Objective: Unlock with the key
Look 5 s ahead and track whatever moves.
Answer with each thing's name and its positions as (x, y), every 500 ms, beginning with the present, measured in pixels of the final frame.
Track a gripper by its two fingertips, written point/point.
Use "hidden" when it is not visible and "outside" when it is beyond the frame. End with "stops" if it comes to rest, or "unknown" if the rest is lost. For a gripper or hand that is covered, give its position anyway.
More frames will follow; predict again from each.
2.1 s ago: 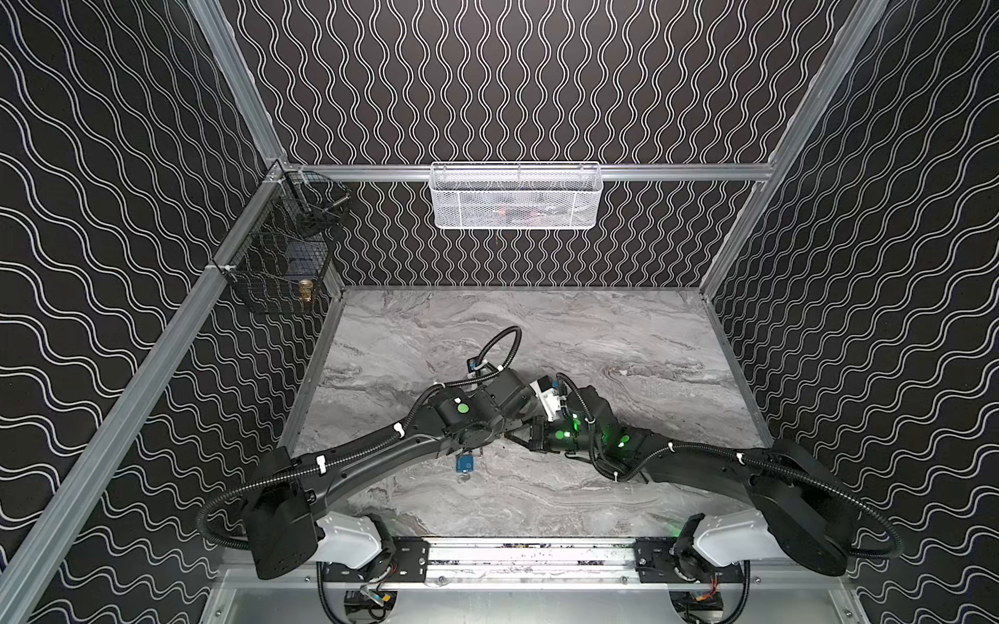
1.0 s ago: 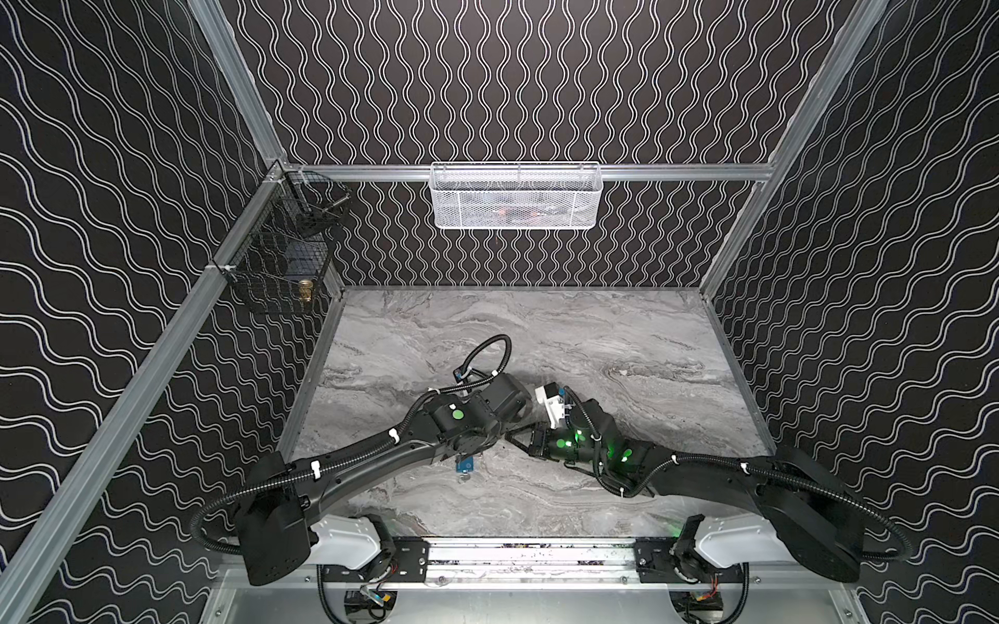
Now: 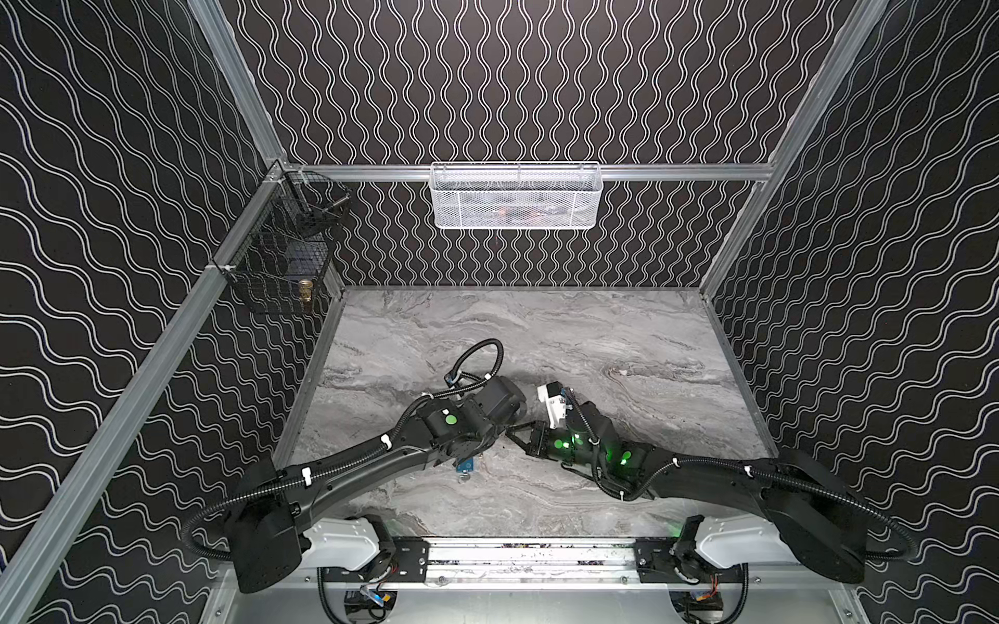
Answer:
robot's right gripper: (508, 431)/(508, 431) (509, 427)/(510, 427) (512, 422)/(512, 422) (515, 420)/(518, 420) (516, 416)/(521, 415) (515, 416)/(518, 416) (514, 415)/(517, 415) (516, 415)/(520, 415) (515, 412)/(515, 412) stops

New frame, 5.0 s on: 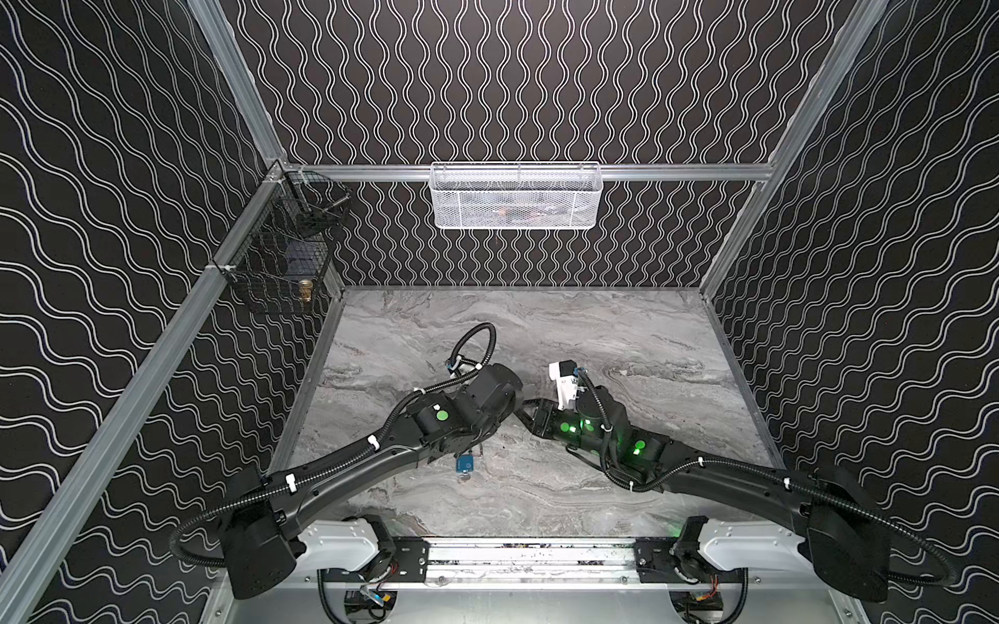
robot's left gripper: (502, 397)/(509, 391) (503, 396)/(510, 390) (507, 394)/(513, 387) (511, 387)/(517, 381) (513, 382)/(519, 375) (510, 383)/(517, 378) (492, 395)/(501, 396) (493, 403)/(501, 408) stops
robot's right gripper: (511, 405)/(517, 406) (511, 405)/(514, 406) (512, 403)/(512, 403) (515, 396)/(515, 396) (516, 391)/(516, 391) (519, 395)/(524, 397) (521, 398)/(536, 395) (500, 395)/(521, 386) (492, 392)/(516, 382) (499, 390)/(524, 378) (512, 396)/(536, 383)

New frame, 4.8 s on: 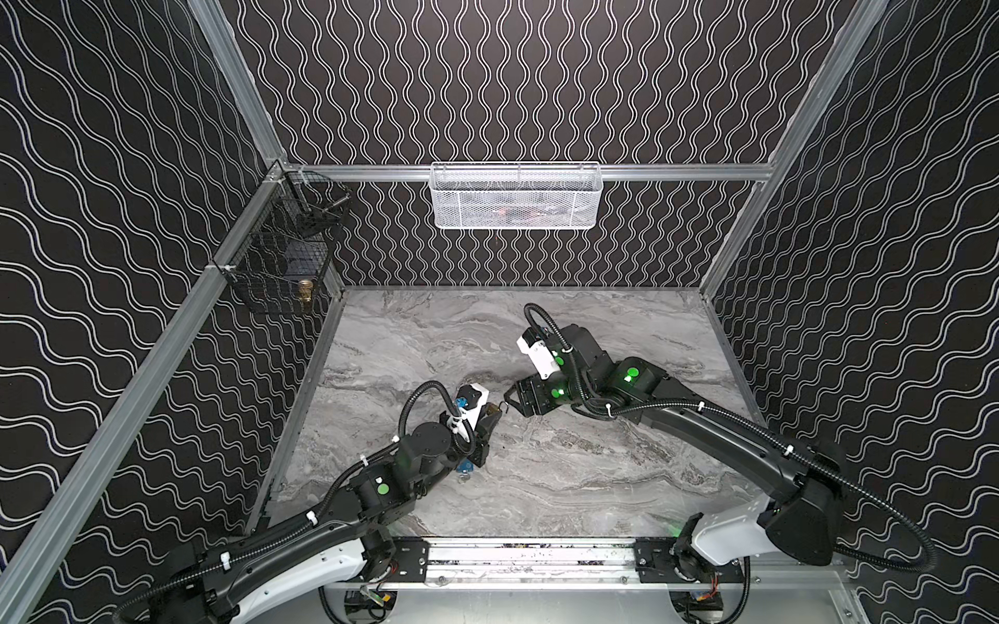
small brass padlock: (496, 409) (498, 406) hidden hidden hidden hidden hidden hidden hidden (470, 423) (470, 423)
robot's left gripper: (492, 407)/(500, 412) (493, 403)/(501, 408) (492, 408)/(501, 410) (479, 415)/(488, 416) (475, 417)/(484, 418) (469, 419)/(477, 419) (468, 419)/(480, 419) (464, 421)/(486, 419) (456, 407)/(480, 403) (352, 386)/(390, 364) (359, 394)/(397, 383)
robot's right gripper: (506, 397)/(530, 384) (528, 396)/(552, 387) (549, 408)/(573, 403) (548, 430)/(570, 427) (540, 430)/(561, 426) (536, 430)/(560, 427) (534, 428)/(558, 424) (531, 428)/(555, 424) (537, 416)/(562, 413) (649, 358)/(687, 376) (679, 379)/(717, 398)

